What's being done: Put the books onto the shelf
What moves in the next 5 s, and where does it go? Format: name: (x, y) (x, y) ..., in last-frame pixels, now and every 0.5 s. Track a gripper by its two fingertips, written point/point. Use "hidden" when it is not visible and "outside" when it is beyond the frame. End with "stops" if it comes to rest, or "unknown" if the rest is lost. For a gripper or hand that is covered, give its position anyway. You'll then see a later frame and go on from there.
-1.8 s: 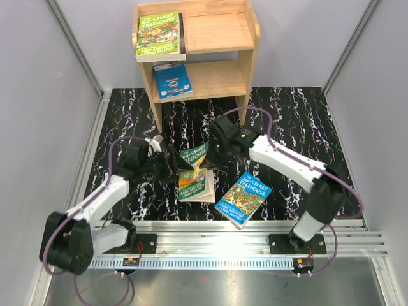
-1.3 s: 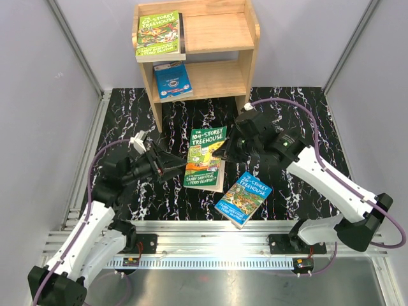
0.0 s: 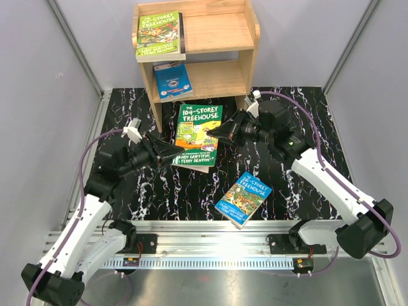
dark green 104-Storey Treehouse book: (198, 136) (201, 131) (183, 82) (165, 32) (156, 15) (153, 21) (152, 25) (152, 25) (153, 25) (154, 25) (156, 24)
robot's left gripper: (182, 153)/(184, 149) (185, 140)/(187, 138) (187, 81)/(188, 80) (145, 20)/(144, 17) (146, 33)/(145, 28) (131, 35)/(128, 14) (131, 49)/(132, 28) (108, 41)/(113, 22) (115, 34)/(117, 23) (131, 29)/(133, 19) (117, 29)/(119, 18)
robot's right gripper: (209, 135)/(210, 135) (212, 131)/(214, 134) (220, 130)/(231, 139) (231, 152)/(244, 161) (231, 156)/(245, 165) (230, 156)/(244, 165) (228, 156)/(242, 165) (230, 159)/(243, 166) (233, 161)/(240, 165) stops

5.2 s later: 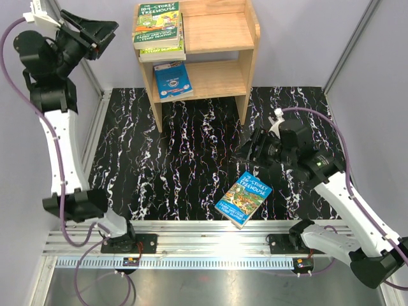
blue 26-Storey Treehouse book: (243, 199) (243, 199) (243, 199) (243, 199) (243, 199) (244, 202) (240, 209) (235, 212) (232, 208) (227, 189) (218, 165)
robot's left gripper: (111, 31)/(114, 22) (153, 83)/(162, 77) (198, 153)/(215, 153) (209, 193)/(228, 194) (223, 198)/(241, 198) (226, 204)/(243, 202) (222, 224)/(240, 220) (222, 231)/(239, 228) (222, 227)/(238, 225) (208, 166)/(218, 159) (209, 166)/(216, 160)
robot's right gripper: (233, 154)/(244, 159) (234, 163)/(251, 171) (240, 169)/(259, 179) (249, 196)/(268, 208) (244, 200)/(260, 214) (239, 202)/(256, 214) (236, 215)/(254, 225) (234, 219)/(237, 221) (237, 217)/(242, 219) (227, 185)/(232, 187) (216, 170)/(220, 173)

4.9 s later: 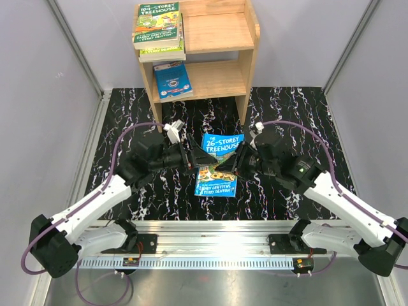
blue 26-Storey Treehouse book: (219, 165) (216, 163) (212, 139) (214, 122) (214, 122) (213, 128) (207, 124) (197, 111) (185, 88) (176, 79) (174, 80)
robot's left gripper: (208, 167)/(217, 160) (210, 157)/(212, 156) (207, 136)/(208, 134) (206, 112)/(205, 110) (206, 116)/(206, 114) (203, 128)/(204, 126) (179, 137)/(193, 127) (130, 151)/(151, 140) (132, 161)/(153, 150) (139, 165)/(160, 155) (152, 157)/(173, 147)
robot's right gripper: (217, 169)/(222, 172) (213, 169)/(227, 179) (214, 163)/(224, 173) (216, 138)/(213, 148) (220, 140)/(217, 147) (220, 150)/(221, 152) (219, 159)/(221, 162) (204, 134)/(207, 136) (187, 98)/(190, 101) (175, 80)/(182, 92) (188, 92)/(195, 107)

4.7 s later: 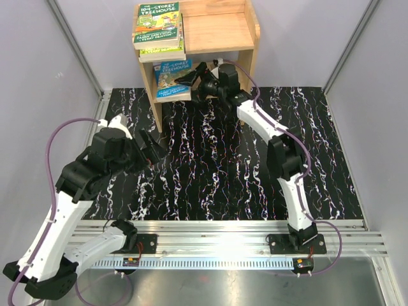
robot's left gripper: (146, 162)/(166, 152) (158, 151)/(179, 143) (191, 123)/(212, 121) (195, 112)/(216, 112) (191, 104)/(212, 105) (183, 117)/(204, 117) (164, 118)/(187, 116) (118, 146)/(143, 143) (109, 169)/(130, 159) (111, 159)/(132, 152) (118, 154)/(139, 151)
robot's right gripper: (176, 83)/(183, 96) (199, 98)/(207, 114) (234, 116)/(244, 130) (251, 135)/(265, 147) (249, 138)/(262, 152) (248, 140)/(262, 153) (253, 147)/(267, 156) (284, 152)/(303, 157) (288, 174)/(304, 181) (293, 180)/(309, 187) (285, 163)/(301, 172)

